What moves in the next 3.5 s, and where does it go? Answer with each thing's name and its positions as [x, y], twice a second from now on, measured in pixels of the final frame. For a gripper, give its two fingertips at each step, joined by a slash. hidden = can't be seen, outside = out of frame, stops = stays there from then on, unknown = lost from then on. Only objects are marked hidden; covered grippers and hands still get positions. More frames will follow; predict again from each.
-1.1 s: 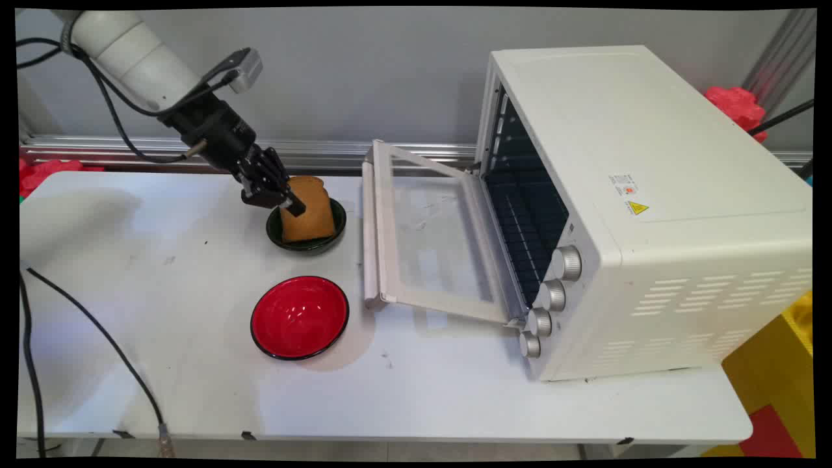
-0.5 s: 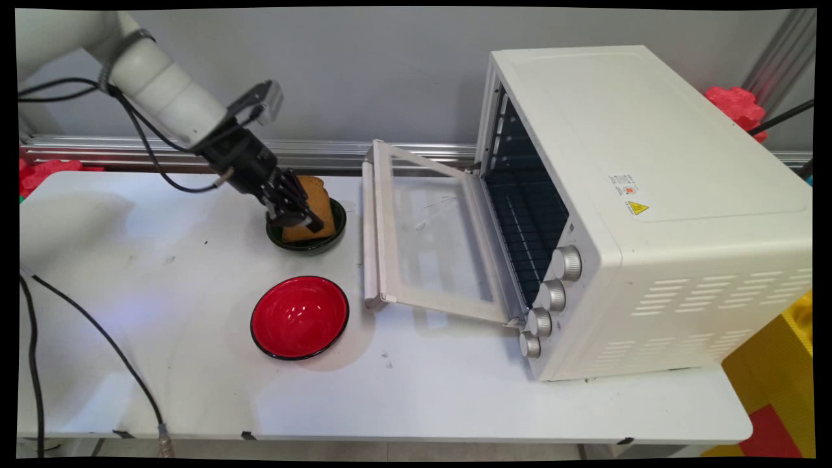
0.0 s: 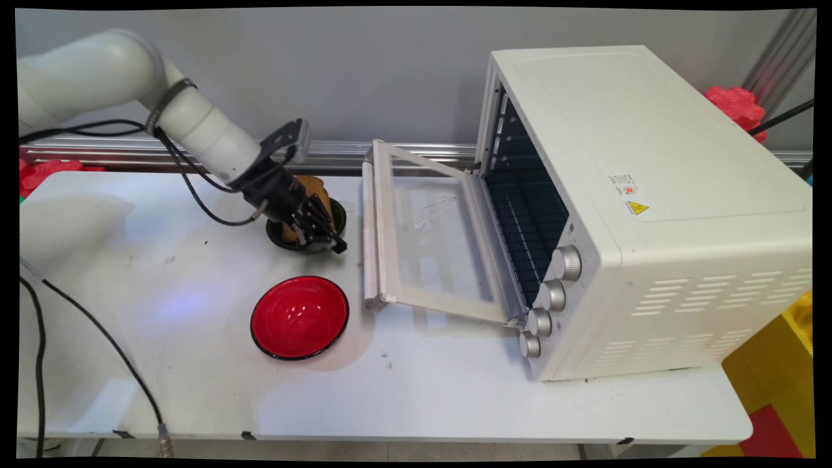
white oven door with glass window: [435, 234] [435, 234] [435, 234] [436, 233] [441, 225] [450, 217] [459, 208] [465, 203]
black robot gripper: [339, 251]/[345, 246] [353, 260]/[359, 254] [363, 263]/[368, 258] [375, 257]/[379, 252] [387, 246]/[391, 240] [402, 225]/[406, 219] [418, 204]/[420, 198] [428, 190]/[430, 185]

